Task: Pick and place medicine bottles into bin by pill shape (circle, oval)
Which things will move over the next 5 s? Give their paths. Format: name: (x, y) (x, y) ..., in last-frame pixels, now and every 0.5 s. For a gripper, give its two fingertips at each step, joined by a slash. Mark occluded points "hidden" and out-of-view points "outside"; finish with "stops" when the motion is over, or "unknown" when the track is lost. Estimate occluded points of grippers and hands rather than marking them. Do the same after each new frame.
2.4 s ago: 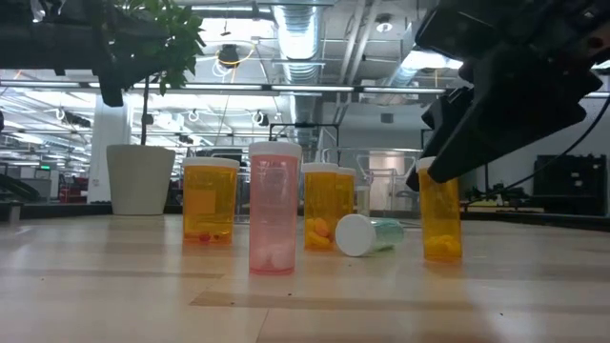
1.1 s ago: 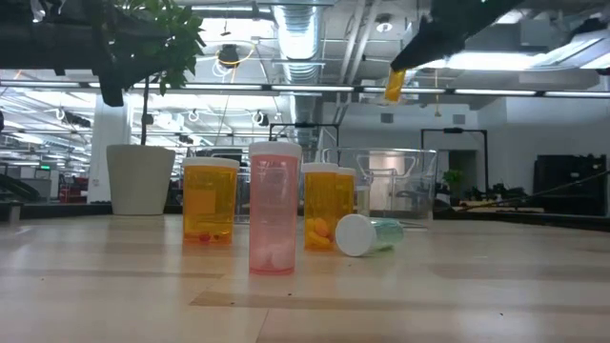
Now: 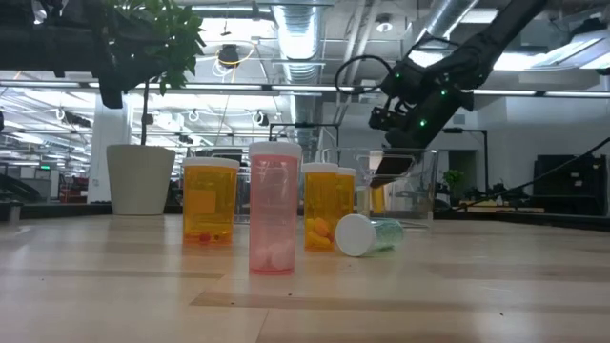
green pill bottle with white cap: (369, 235) (369, 235) (369, 235) (369, 235) (369, 235) (369, 235) (369, 235) (369, 235) (369, 235) (369, 235) (388, 235)
robot's left gripper: (169, 67)/(169, 43) (169, 67)/(169, 43) (169, 67)/(169, 43) (169, 67)/(169, 43) (169, 67)/(169, 43) (169, 67)/(169, 43) (169, 67)/(169, 43) (169, 68)/(170, 45) (169, 76)/(171, 54) (169, 81)/(172, 59) (169, 82)/(172, 60)
robot's right gripper: (370, 187)/(372, 187) (370, 194)/(372, 194) (371, 191)/(373, 191) (371, 191)/(372, 192) (375, 194)/(377, 195) (374, 186)/(376, 187) (379, 92)/(378, 101) (412, 79)/(390, 88) (386, 118)/(351, 120) (394, 196)/(352, 184) (386, 217)/(343, 201)

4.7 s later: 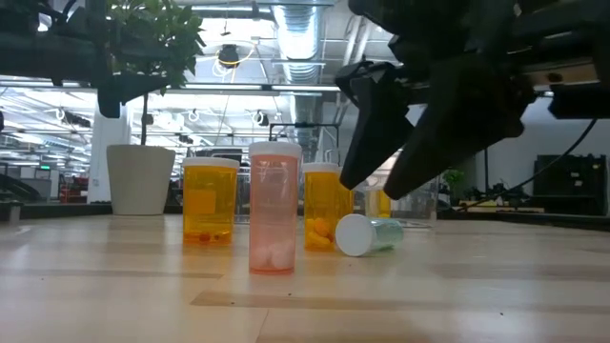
green pill bottle with white cap: (369, 235) (400, 234) (398, 234) (396, 233) (407, 234) (425, 234) (434, 235) (439, 235) (441, 235) (441, 235) (429, 220)
robot's left gripper: (169, 81)/(172, 60) (169, 82)/(172, 60) (169, 82)/(172, 60) (169, 85)/(172, 64) (169, 87)/(172, 66) (169, 88)/(172, 67) stops
robot's right gripper: (388, 196)/(348, 184) (386, 229)/(344, 212) (395, 220)/(356, 207) (433, 227)/(373, 206) (419, 227)/(363, 205) (427, 250)/(367, 226) (443, 184)/(382, 172) (492, 210)/(425, 193) (480, 216)/(417, 199) (486, 252)/(424, 236) (469, 248)/(431, 238)

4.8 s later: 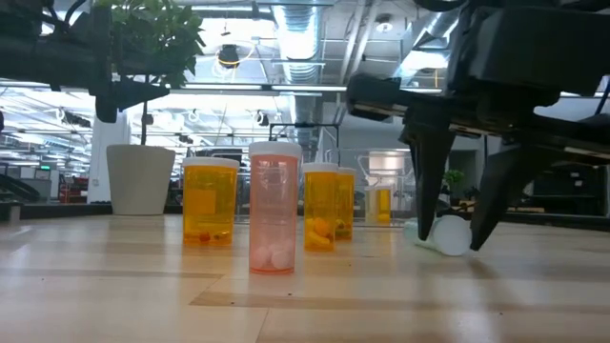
green pill bottle with white cap: (438, 235) (416, 198) (391, 110) (400, 89) (416, 143) (416, 189) (413, 205) stops
robot's right gripper: (474, 249)/(428, 237) (452, 237)/(415, 225) (376, 60)/(359, 69) (391, 36)/(387, 50) (410, 110)/(408, 120) (405, 168)/(404, 176) (403, 180)/(402, 187) (408, 178)/(406, 191) (410, 168)/(407, 178) (422, 145)/(414, 150) (416, 123)/(398, 129)

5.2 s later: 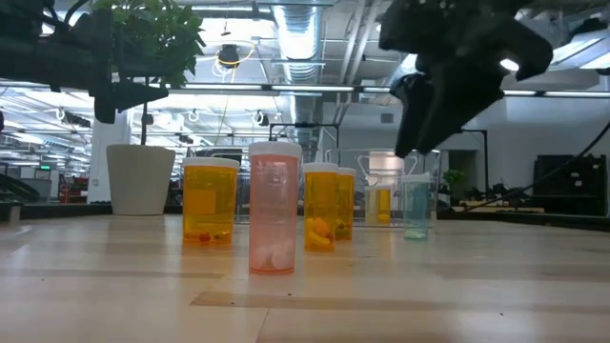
green pill bottle with white cap: (416, 207) (416, 207) (416, 207) (416, 207) (416, 207) (416, 207) (415, 207) (413, 205) (413, 179) (389, 101) (363, 148)
robot's right gripper: (420, 153)/(400, 155) (420, 179)/(400, 177) (425, 193)/(403, 191) (430, 200)/(410, 197) (430, 200)/(410, 197) (420, 192)/(400, 190) (419, 192)/(402, 190) (417, 192)/(405, 190) (415, 164)/(404, 164) (391, 94)/(389, 94) (364, 135)/(362, 134)

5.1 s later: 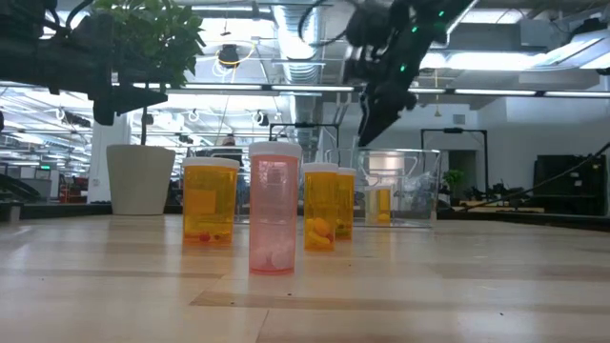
green pill bottle with white cap: (358, 157) (359, 166) (360, 176) (361, 185) (357, 189) (356, 201) stops
robot's right gripper: (360, 148)/(358, 146) (357, 172)/(355, 172) (356, 172)/(355, 172) (356, 172)/(354, 171) (355, 186)/(353, 185) (355, 191)/(354, 190) (358, 197)/(356, 196) (359, 198)/(357, 196) (359, 176)/(357, 176) (364, 62)/(361, 72) outside/(375, 15)

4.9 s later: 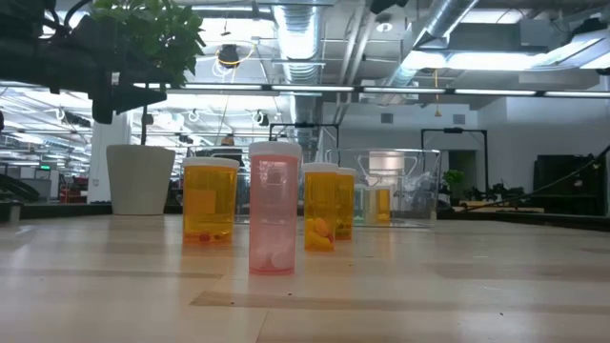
robot's left gripper: (166, 96)/(172, 80) (166, 98)/(172, 82) (166, 101)/(172, 85) (168, 95)/(172, 77) (169, 80)/(172, 60) (167, 65)/(169, 44) (167, 71)/(171, 53) (166, 76)/(172, 61) stops
robot's right gripper: outside/(374, 11) (361, 74)/(344, 88) (362, 56)/(349, 72) outside/(434, 10) (424, 68)/(421, 69) (366, 90)/(373, 90) (349, 139)/(353, 139) (340, 173)/(344, 174) (343, 179)/(347, 180) stops

